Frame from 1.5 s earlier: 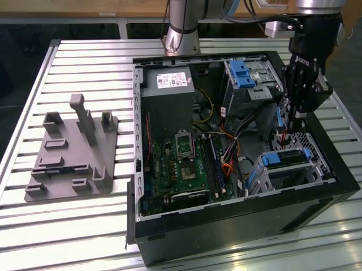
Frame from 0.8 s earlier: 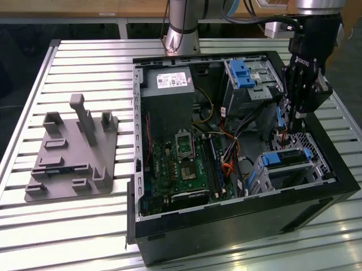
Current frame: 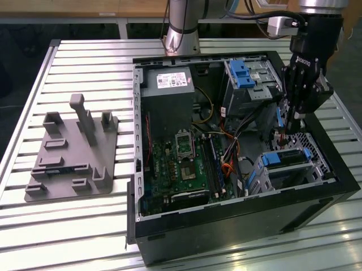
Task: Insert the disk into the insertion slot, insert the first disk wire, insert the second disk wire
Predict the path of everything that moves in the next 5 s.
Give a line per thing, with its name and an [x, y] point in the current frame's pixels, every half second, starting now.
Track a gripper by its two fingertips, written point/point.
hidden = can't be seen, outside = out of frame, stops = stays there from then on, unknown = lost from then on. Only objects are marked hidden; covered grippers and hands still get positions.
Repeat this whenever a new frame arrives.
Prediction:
gripper: [293, 117]/[295, 118] [295, 117]/[297, 118] [293, 116]/[295, 118] [290, 114]/[292, 116] [291, 116]/[292, 118] [293, 119]/[295, 121] [295, 120]/[297, 122] [296, 122]/[298, 124] [297, 123]/[298, 125] [296, 121]/[298, 123] [295, 119]/[297, 121]

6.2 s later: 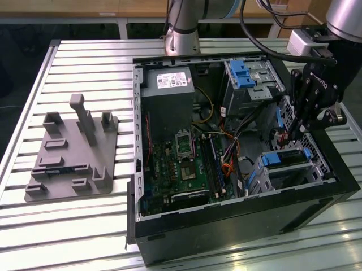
gripper: [296, 121]/[298, 123] [297, 123]/[300, 125] [299, 125]/[302, 127] [300, 127]/[302, 129] [300, 127]/[302, 129] [301, 127]/[303, 130] stops

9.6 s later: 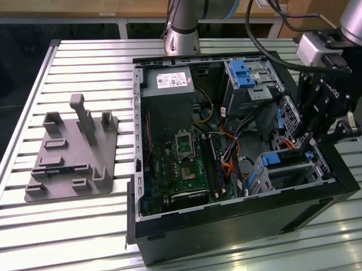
gripper: [301, 123]/[309, 132] [306, 115]/[314, 124] [308, 109]/[317, 118] [308, 109]/[317, 118] [308, 109]/[317, 118] [308, 109]/[317, 118] [305, 107]/[314, 115] [303, 105]/[311, 113] [299, 103]/[308, 110] [295, 101]/[306, 108] [289, 98]/[300, 105]

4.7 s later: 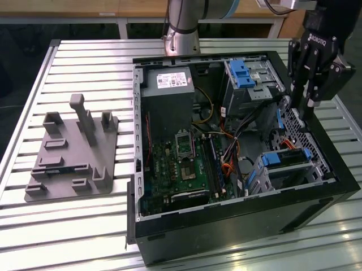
gripper: [293, 99]/[305, 106] [286, 98]/[297, 105] [278, 100]/[289, 107] [277, 103]/[288, 109] [279, 105]/[289, 111] [279, 108]/[290, 114] [279, 110]/[290, 115] [277, 112]/[287, 117] stops

